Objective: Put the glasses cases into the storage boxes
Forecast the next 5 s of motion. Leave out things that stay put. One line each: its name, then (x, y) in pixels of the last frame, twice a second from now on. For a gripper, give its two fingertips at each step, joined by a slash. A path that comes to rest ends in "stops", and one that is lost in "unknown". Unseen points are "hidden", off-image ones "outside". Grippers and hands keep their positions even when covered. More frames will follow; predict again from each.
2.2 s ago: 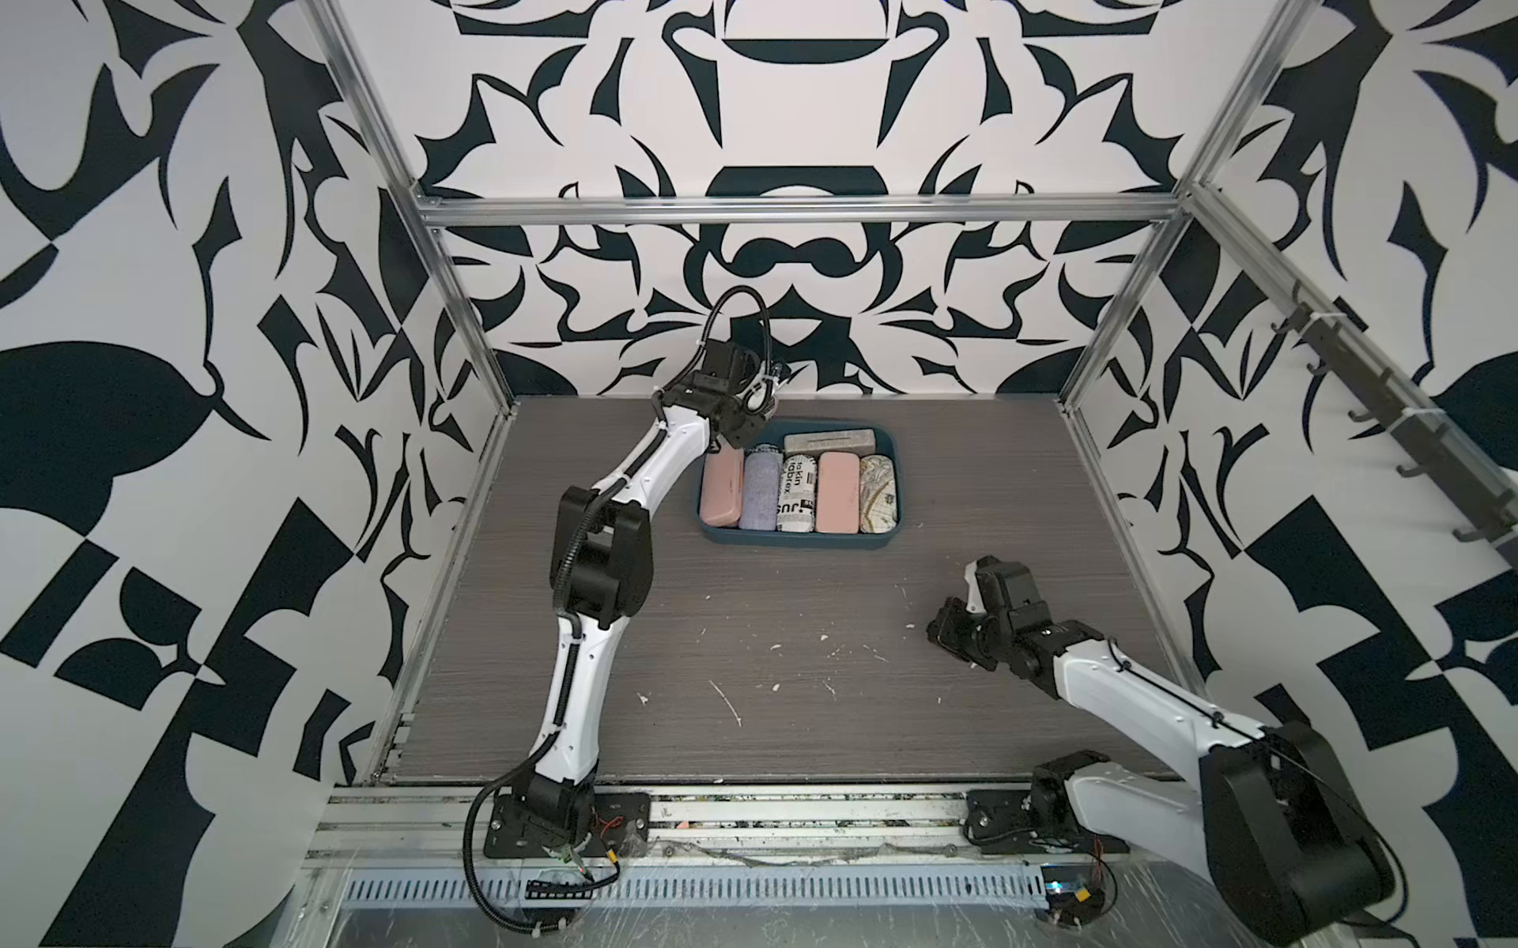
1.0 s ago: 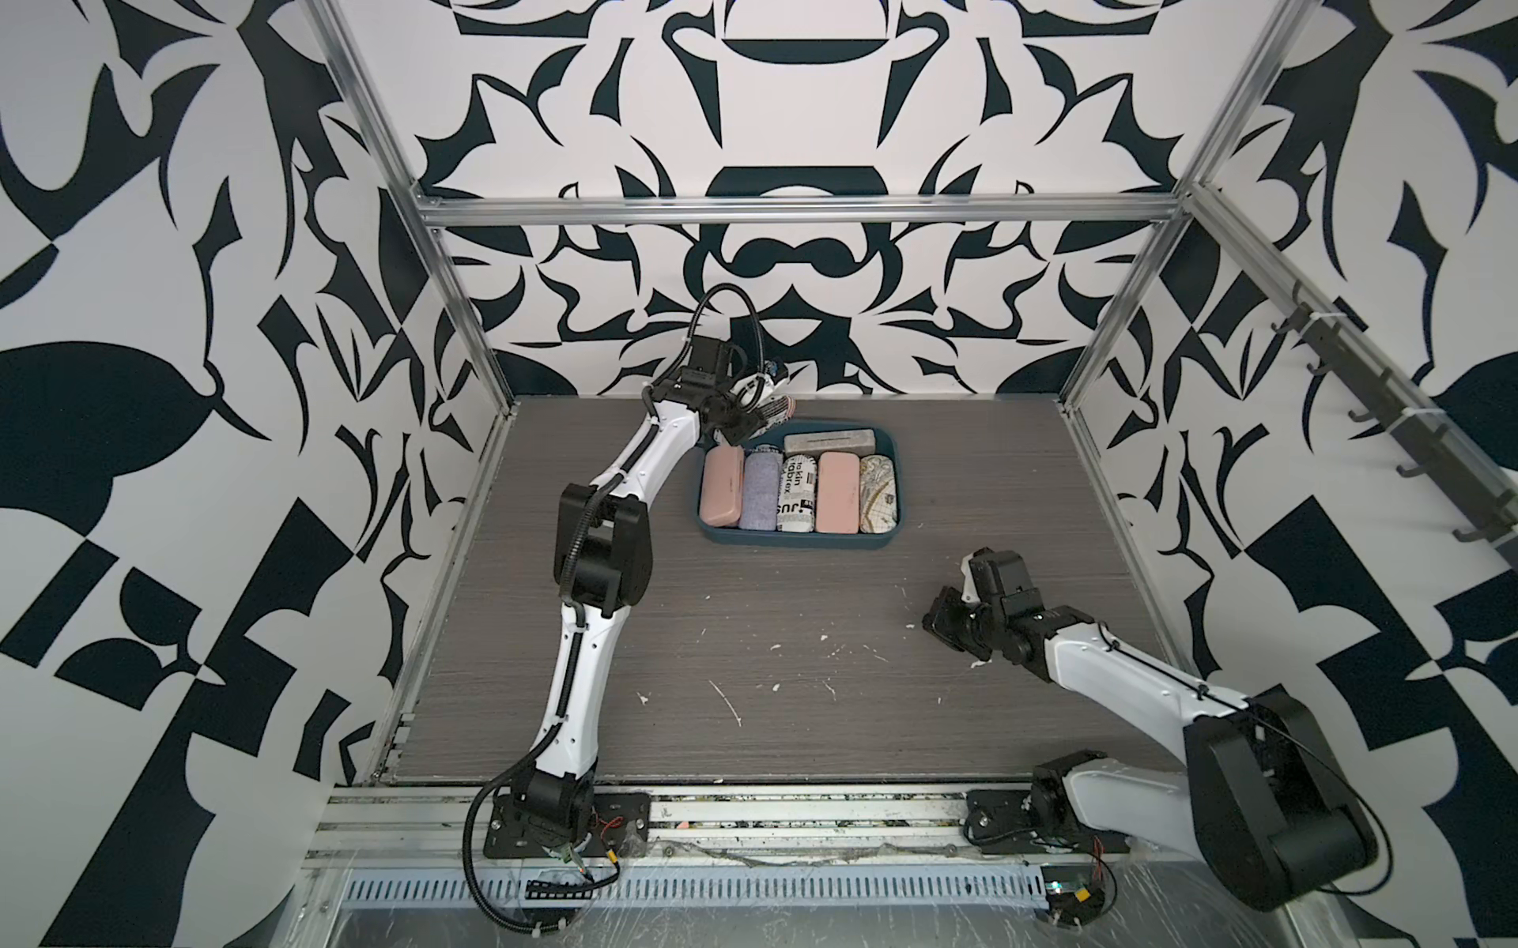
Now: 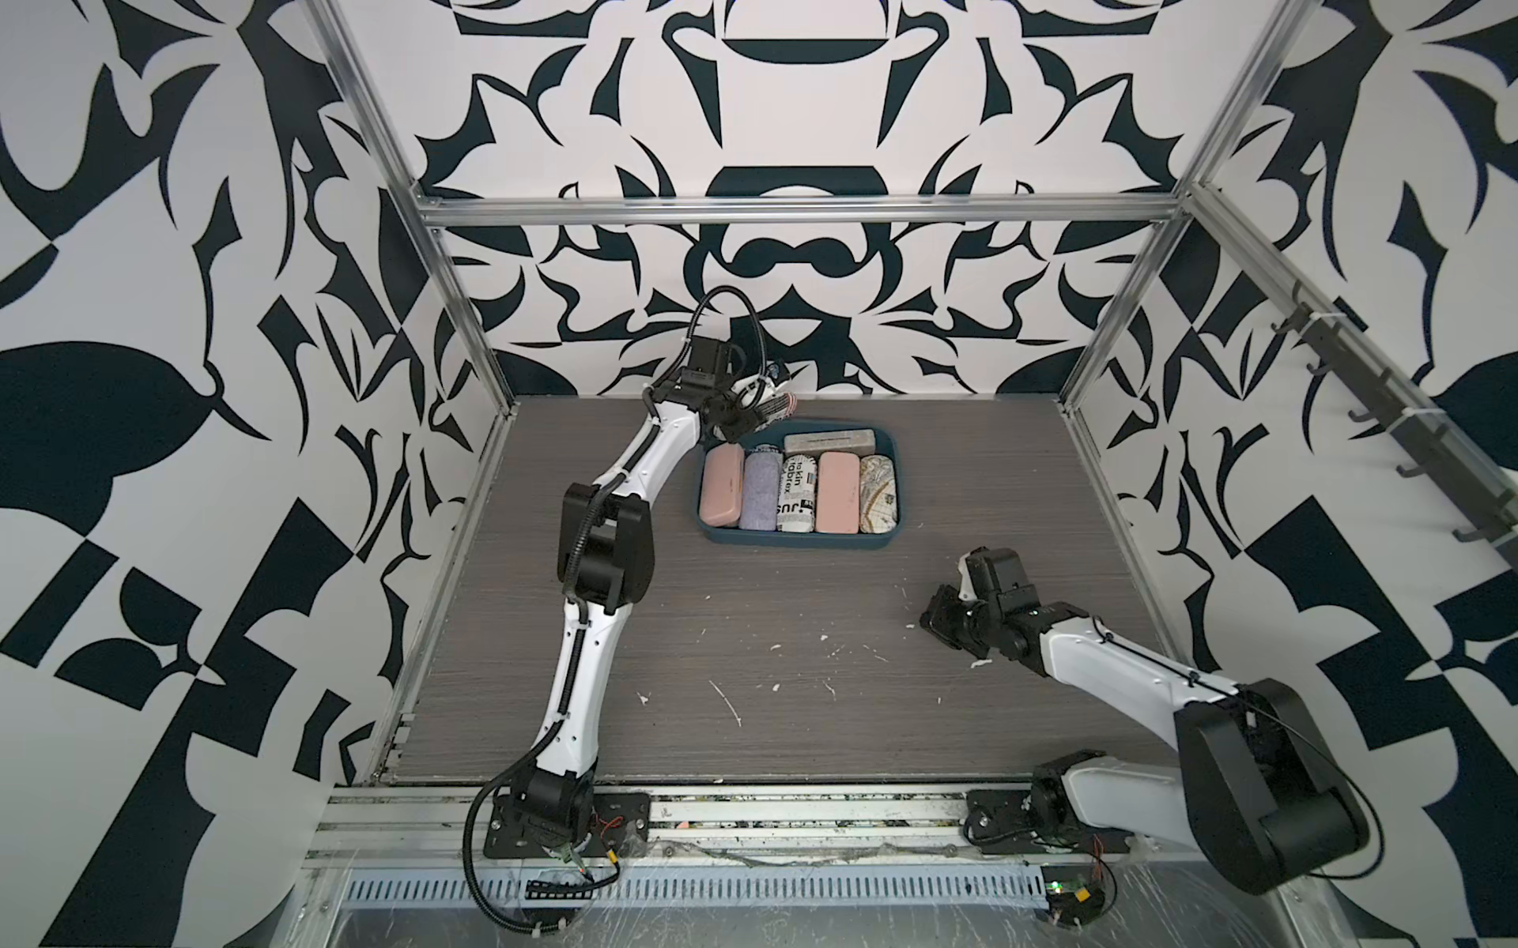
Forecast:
left gripper: (757, 429)/(764, 405) (754, 438)/(759, 415) (750, 441)/(752, 417) (749, 444)/(751, 421) (747, 448)/(750, 427) (748, 448)/(750, 427) (750, 448)/(753, 427) (751, 447)/(755, 426) (744, 441)/(749, 421) (738, 436)/(742, 417) (695, 427)/(701, 409)

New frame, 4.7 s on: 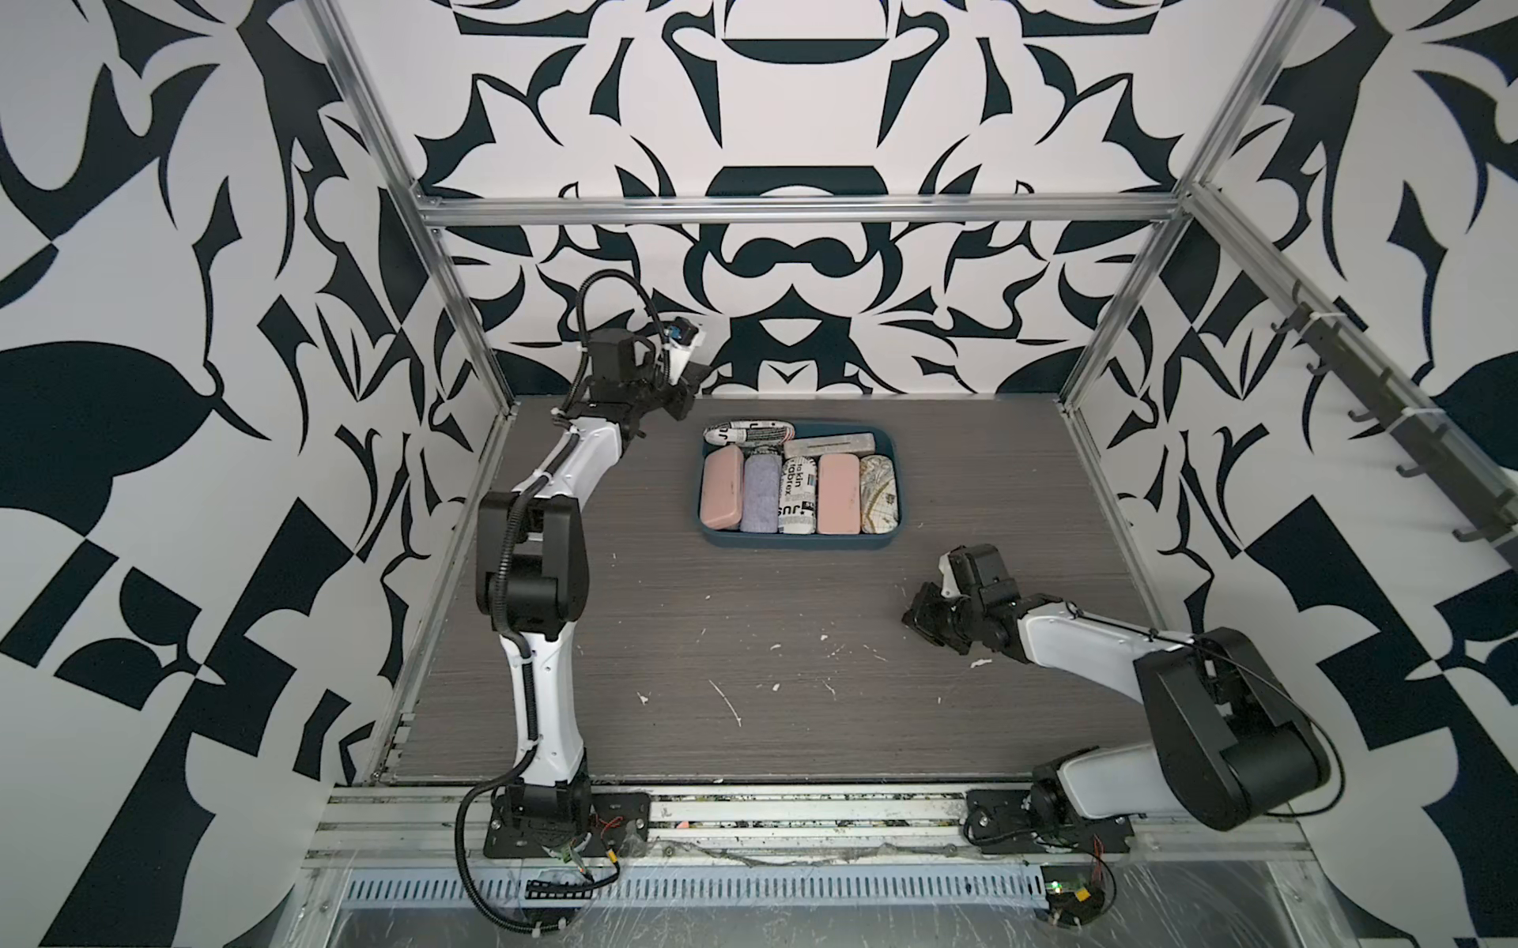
left gripper: (683, 417)/(693, 398) (706, 435)/(709, 418) (716, 444)/(716, 429) (713, 444)/(713, 430) (713, 445)/(713, 430) (734, 425)/(737, 409) (760, 417)/(766, 402) (766, 434)/(770, 420) (766, 434)/(771, 419) (766, 436)/(771, 422) (773, 448)/(779, 434)
right gripper: (901, 621)/(908, 609) (892, 616)/(899, 606) (888, 614)/(895, 604) (887, 589)/(894, 579) (887, 575)/(894, 565) (887, 575)/(894, 564) (886, 576)/(893, 565) (885, 576)/(892, 566) (883, 578)/(890, 568) (882, 570)/(889, 561) (876, 531)/(884, 520)

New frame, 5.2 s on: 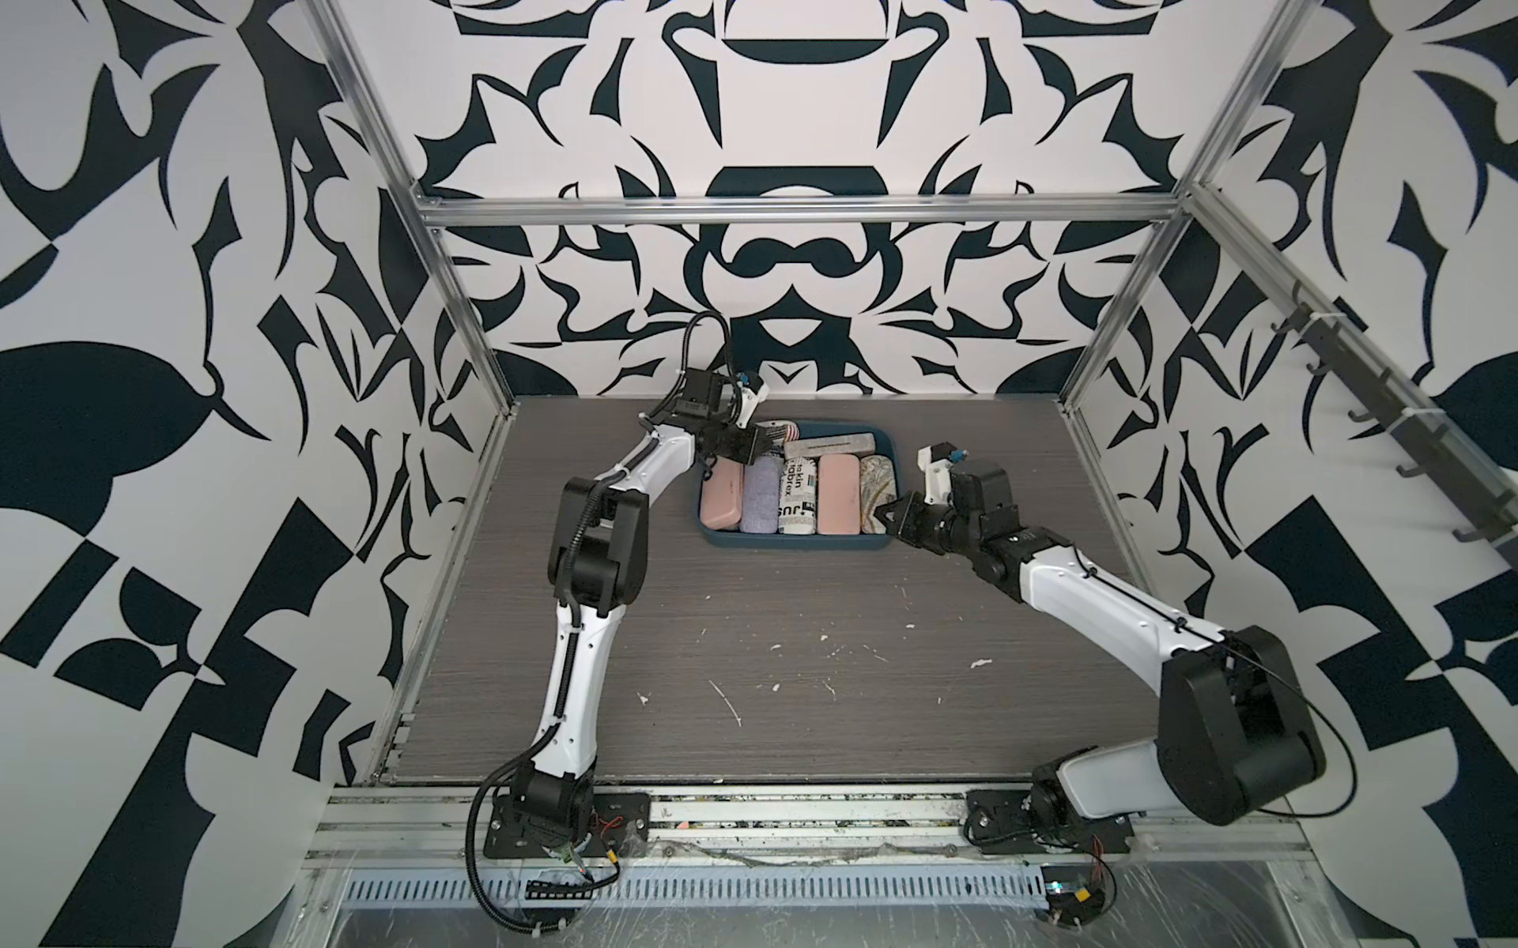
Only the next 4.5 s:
left gripper: (776, 453)/(783, 438) (761, 446)/(768, 430) (705, 485)/(710, 457) (660, 547)/(659, 511) (626, 597)/(619, 562) (635, 579)/(630, 543) (640, 568)/(636, 533) stops
right gripper: (873, 517)/(882, 505) (910, 501)/(919, 488) (954, 512)/(965, 486) (979, 527)/(992, 495) (994, 540)/(1008, 507) (988, 545)/(997, 512) (980, 550)/(987, 515) (970, 557)/(977, 524) (961, 578)/(968, 543) (951, 576)/(958, 540)

